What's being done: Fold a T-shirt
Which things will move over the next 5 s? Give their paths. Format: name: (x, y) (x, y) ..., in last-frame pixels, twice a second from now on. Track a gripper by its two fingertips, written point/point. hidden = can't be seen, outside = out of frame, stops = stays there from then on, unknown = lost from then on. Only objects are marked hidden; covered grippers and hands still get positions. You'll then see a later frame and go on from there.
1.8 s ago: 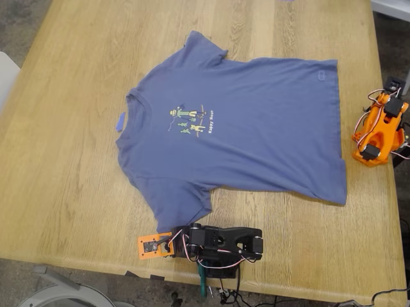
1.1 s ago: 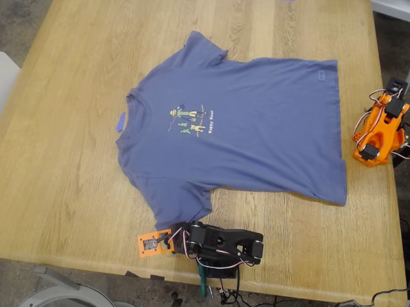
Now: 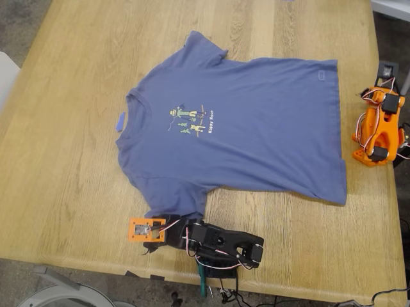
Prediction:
left gripper: (148, 248)/(158, 216) (146, 246)/(152, 207) (143, 228)/(161, 195) (143, 206)/(166, 179) (141, 188)/(163, 165) (132, 180)/(155, 159) (124, 183)/(146, 161) (113, 168)/(135, 150) (113, 166)/(136, 150) stops
right gripper: (363, 93)/(378, 91) (349, 68)/(375, 67) (339, 83)/(358, 71) (321, 103)/(327, 83) (291, 119)/(290, 98) (265, 131)/(263, 112) (253, 142)/(250, 124) (250, 148)/(247, 130) (249, 155)/(245, 138) stops

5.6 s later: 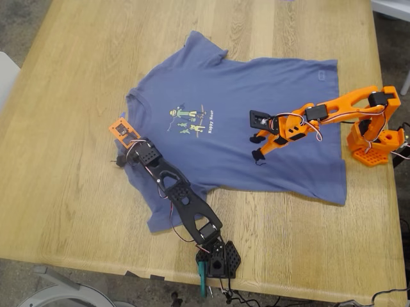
left gripper: (118, 162)/(136, 150) (118, 159)/(132, 150) (119, 158)/(130, 151) (121, 158)/(128, 152) (121, 157)/(127, 152) (121, 157)/(127, 152) (123, 157)/(128, 152) (126, 156)/(131, 151) (129, 155)/(134, 151) (142, 148)/(147, 144) (155, 141)/(160, 137)
right gripper: (254, 155)/(250, 139) (255, 155)/(253, 140) (253, 155)/(252, 141) (250, 155)/(249, 141) (247, 156)/(247, 142) (241, 157)/(244, 144) (239, 158)/(241, 147) (238, 159)/(239, 150) (238, 159)/(238, 153) (240, 158)/(240, 152) (242, 153)/(241, 148)

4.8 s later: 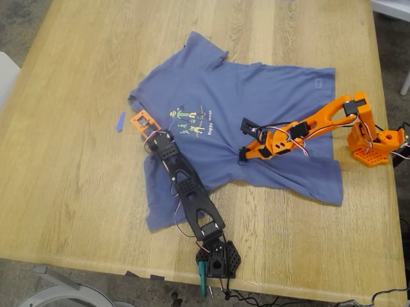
blue T-shirt: (229, 129) (232, 127) (236, 124) (238, 120) (245, 115) (257, 112) (263, 110) stops
left gripper: (149, 144)/(154, 140) (162, 136)/(168, 133) (176, 128)/(181, 125) (188, 120)/(194, 118) (209, 111)/(216, 110) (239, 109)/(246, 110) (270, 117)/(276, 119) (288, 127)/(293, 130) (287, 132)/(293, 135) (286, 135)/(292, 138) (289, 141)/(295, 145)
right gripper: (241, 157)/(241, 152) (242, 148)/(242, 143) (244, 140)/(243, 135) (235, 124)/(235, 119) (235, 113)/(235, 107) (246, 100)/(246, 95) (253, 88)/(253, 82) (256, 82)/(256, 77) stops

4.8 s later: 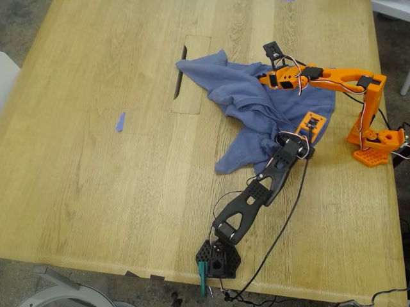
blue T-shirt: (264, 109) (264, 109) (264, 109) (264, 109) (264, 108) (263, 106) (262, 104) (260, 101) (259, 98) stops
left gripper: (288, 139)/(294, 143) (290, 145)/(295, 149) (288, 144)/(294, 149) (286, 142)/(292, 146) (282, 137)/(287, 142) (276, 132)/(282, 136) (271, 126)/(277, 130) (263, 116)/(269, 119) (254, 104)/(260, 107) (245, 92)/(252, 95) (238, 83)/(246, 86)
right gripper: (257, 81)/(257, 75) (257, 81)/(257, 75) (259, 81)/(259, 75) (260, 81)/(260, 75) (260, 81)/(260, 76) (259, 81)/(259, 76) (258, 81)/(258, 76) (261, 77)/(261, 72) (265, 72)/(265, 66) (270, 65)/(271, 59) (280, 53)/(283, 46)

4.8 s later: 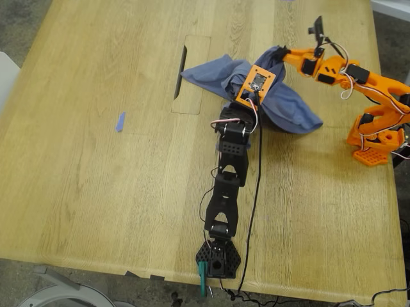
blue T-shirt: (258, 95) (256, 97) (263, 98) (273, 94) (284, 89) (295, 84) (300, 93) (311, 97) (315, 108) (316, 122) (316, 134)
left gripper: (241, 85)/(249, 88) (233, 79)/(242, 82) (231, 78)/(240, 81) (231, 78)/(240, 81) (233, 78)/(243, 81) (242, 81)/(253, 85) (247, 90)/(258, 95) (261, 100)/(271, 106) (275, 115)/(284, 122) (288, 132)/(296, 140) (297, 145)/(305, 155)
right gripper: (275, 56)/(277, 50) (288, 47)/(291, 40) (295, 40)/(299, 32) (310, 31)/(314, 23) (325, 22)/(330, 13) (343, 14)/(349, 6) (350, 22)/(356, 14) (363, 27)/(369, 18) (368, 39)/(373, 30) (372, 54)/(374, 43) (371, 68)/(372, 57)

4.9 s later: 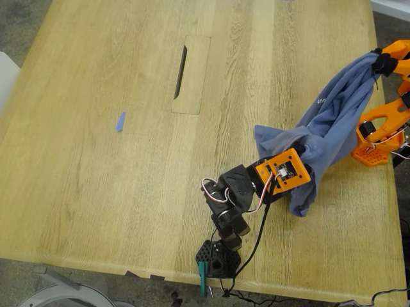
blue T-shirt: (316, 132) (312, 140) (307, 147) (302, 155) (295, 160) (287, 158) (280, 154) (273, 150) (265, 143) (256, 134) (250, 128)
left gripper: (299, 145)/(306, 155) (291, 148)/(298, 157) (283, 151)/(291, 158) (275, 153)/(282, 160) (260, 149)/(267, 154) (236, 139)/(244, 143) (215, 134)/(224, 136) (199, 132)/(208, 133) (186, 127)/(194, 127) (178, 121)/(186, 121) (173, 118)/(181, 117)
right gripper: (374, 65)/(375, 54) (359, 77)/(359, 67) (343, 89)/(342, 79) (327, 100)/(326, 92) (306, 102)/(306, 95) (284, 96)/(284, 89) (267, 91)/(268, 84) (254, 88)/(256, 81) (245, 81)/(247, 75) (237, 72)/(239, 66) (232, 67)/(234, 61)

